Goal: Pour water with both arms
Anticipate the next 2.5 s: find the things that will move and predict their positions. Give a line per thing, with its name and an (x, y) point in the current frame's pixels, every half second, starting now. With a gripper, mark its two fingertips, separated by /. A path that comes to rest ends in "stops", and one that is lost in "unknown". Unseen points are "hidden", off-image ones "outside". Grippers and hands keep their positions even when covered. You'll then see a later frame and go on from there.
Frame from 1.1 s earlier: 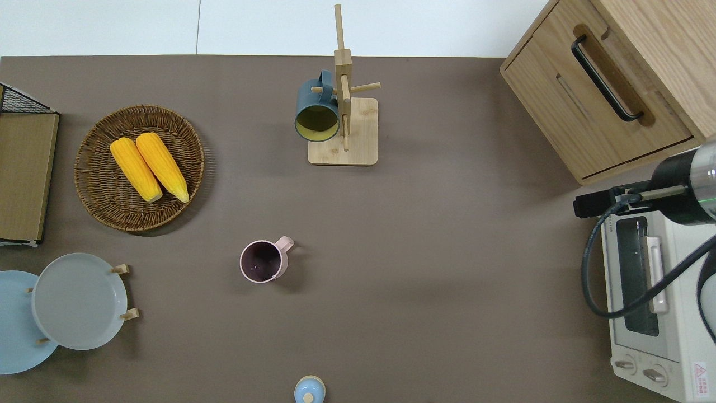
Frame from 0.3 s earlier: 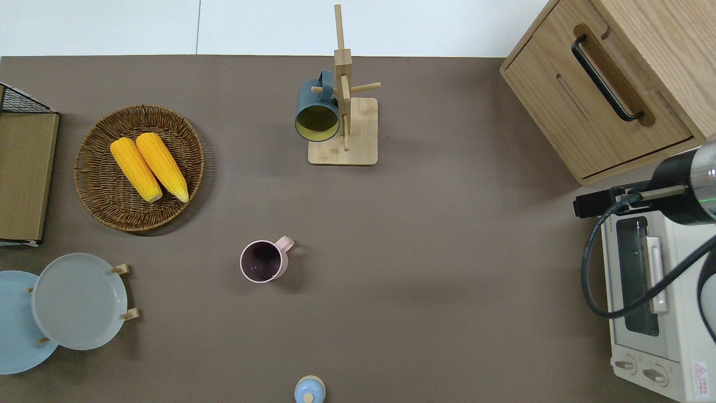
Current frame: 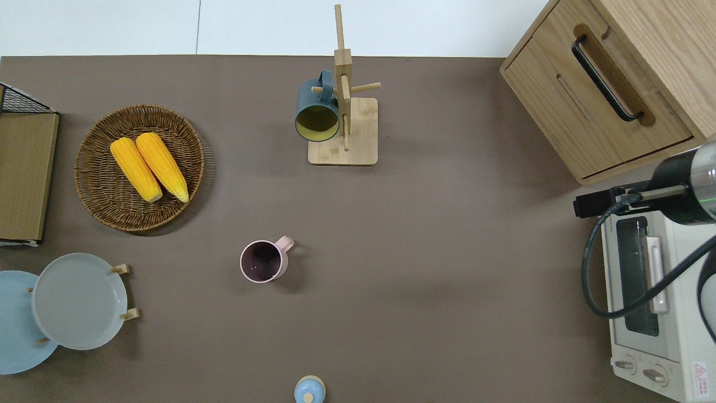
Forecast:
left gripper: outside outside outside outside (23, 212)/(23, 204) (72, 212)/(72, 204)

